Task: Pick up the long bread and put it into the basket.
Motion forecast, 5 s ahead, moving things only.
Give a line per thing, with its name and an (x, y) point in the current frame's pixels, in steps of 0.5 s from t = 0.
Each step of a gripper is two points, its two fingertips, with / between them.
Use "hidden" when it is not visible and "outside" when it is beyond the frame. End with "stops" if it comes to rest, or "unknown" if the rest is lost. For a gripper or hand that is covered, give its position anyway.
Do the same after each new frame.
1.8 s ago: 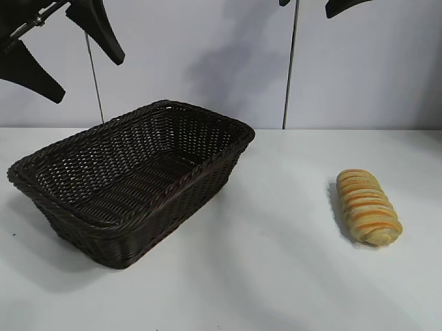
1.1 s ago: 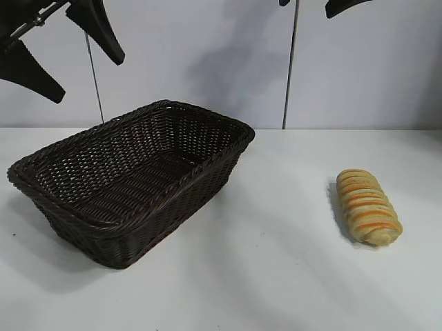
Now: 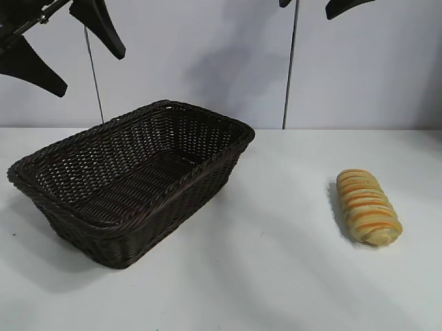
dark wicker basket: (131, 181) (131, 181) (131, 181) (131, 181) (131, 181) (131, 181) (131, 181) (146, 182) (179, 148) (190, 150) (182, 172)
left gripper: (63, 94)/(122, 57) (55, 106)/(119, 65) (1, 131)/(77, 94) (1, 183)/(70, 143) (3, 217)/(69, 171) (15, 227)/(80, 174) (32, 237)/(92, 189) (54, 226)/(79, 203) (79, 178)/(90, 169) (86, 153)/(100, 150) (78, 160)/(104, 159)
right gripper: (282, 7)/(329, 18) (287, 33)/(336, 44) (300, 60)/(352, 71) stops

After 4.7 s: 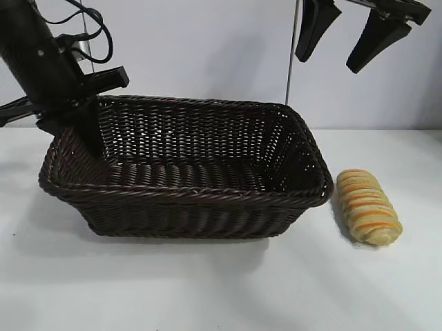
dark wicker basket: (186, 167) (180, 175) (174, 184) (170, 190) stops
left gripper: (84, 156)/(99, 156) (75, 162)/(107, 160) (66, 168)/(115, 164) (55, 163)/(118, 157) (42, 118)/(103, 103) (51, 97)/(114, 64) (91, 113)/(151, 75) (96, 112)/(155, 73) stops
right gripper: (300, 61)/(353, 72) (300, 61)/(353, 72) (300, 61)/(353, 72) (300, 61)/(353, 72) (300, 61)/(353, 72) (300, 61)/(353, 72) (300, 61)/(353, 72) (300, 61)/(353, 72) (329, 82)/(384, 85) (358, 120)/(415, 114) (359, 160)/(417, 154)

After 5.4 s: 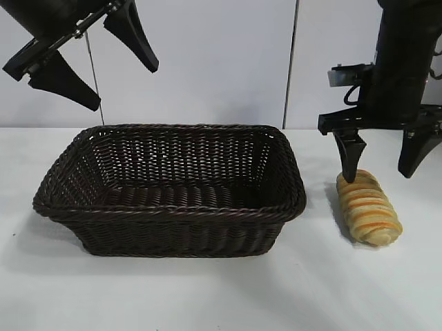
long striped bread: (368, 207) (371, 208) (375, 210) (374, 182) (354, 99) (324, 104) (280, 128) (236, 153) (229, 177) (230, 183) (230, 183)
right gripper: (349, 182)/(405, 177) (356, 194)/(398, 188) (363, 205)/(391, 200) (365, 183)/(384, 179) (345, 100)/(365, 96) (314, 102)/(336, 100) (269, 128)/(293, 124) (224, 153)/(251, 149) (213, 142)/(253, 141) (249, 94)/(293, 98) (272, 71)/(316, 80)

